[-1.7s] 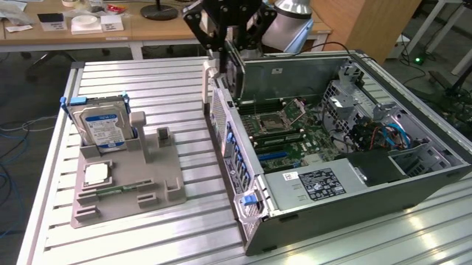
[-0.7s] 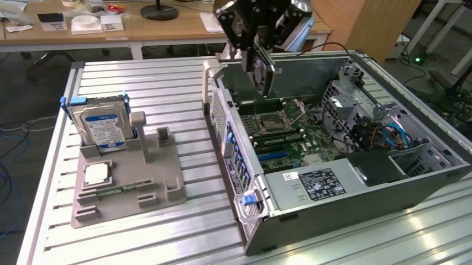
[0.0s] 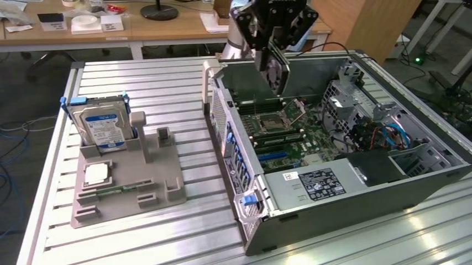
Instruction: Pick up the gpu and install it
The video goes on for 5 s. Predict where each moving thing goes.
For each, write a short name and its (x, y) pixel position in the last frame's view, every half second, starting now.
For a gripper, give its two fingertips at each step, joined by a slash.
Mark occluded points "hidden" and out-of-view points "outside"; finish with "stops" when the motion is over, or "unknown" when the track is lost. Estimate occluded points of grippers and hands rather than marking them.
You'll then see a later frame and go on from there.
graphics card: (274, 62) (283, 61) (293, 61) (305, 61) (311, 61) (316, 61) (323, 61) (328, 60) stops
gripper: (269, 69)/(260, 70) (277, 68)/(268, 69) (287, 68)/(278, 69) (301, 68)/(292, 69) (303, 68)/(294, 68) (311, 68)/(302, 68) (320, 67)/(311, 67) (326, 67)/(318, 67) stops

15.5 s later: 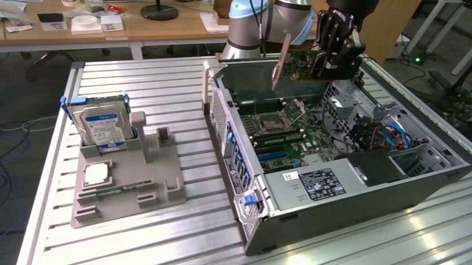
graphics card: (320, 64) (318, 67) (315, 70) (313, 73) (310, 77) (306, 81) (301, 86) (299, 89) (298, 92) (296, 94) (294, 98)
gripper: (319, 72)/(322, 77) (317, 74)/(321, 80) (316, 78)/(319, 83) (312, 81)/(315, 87) (309, 84)/(312, 90) (305, 87)/(309, 93) (301, 91)/(305, 97) (298, 95)/(301, 101) (297, 97)/(301, 103) (296, 99)/(300, 105) (295, 103)/(298, 109)

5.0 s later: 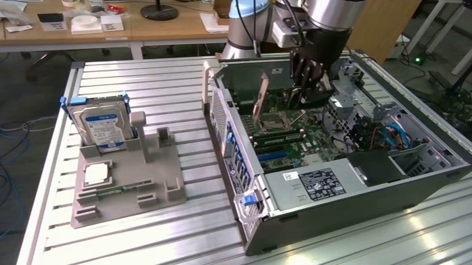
graphics card: (294, 98) (292, 102) (291, 105) (290, 108) (289, 110) (287, 113) (284, 117) (283, 120) (282, 123) stops
gripper: (295, 103)/(298, 109) (295, 107)/(299, 113) (293, 109)/(296, 115) (290, 111)/(293, 117) (291, 114)/(294, 121) (291, 117)/(294, 124) (288, 121)/(291, 127) (287, 124)/(290, 130) (286, 126)/(289, 133) (285, 129)/(288, 135) (284, 130)/(287, 136)

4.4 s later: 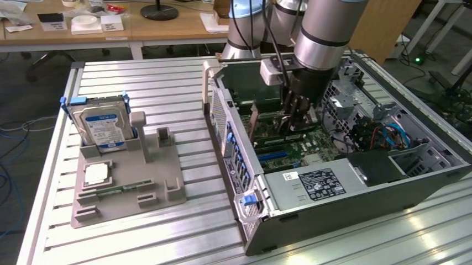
graphics card: (282, 124) (281, 126) (280, 127) (279, 129) (279, 131) (278, 133) (277, 134) (276, 136) (275, 138) stops
gripper: (285, 129)/(288, 135) (284, 130)/(287, 136) (284, 131)/(287, 137) (283, 132)/(287, 139) (282, 134)/(286, 141) (281, 136)/(284, 143) (279, 138)/(282, 145) (279, 141)/(282, 147) stops

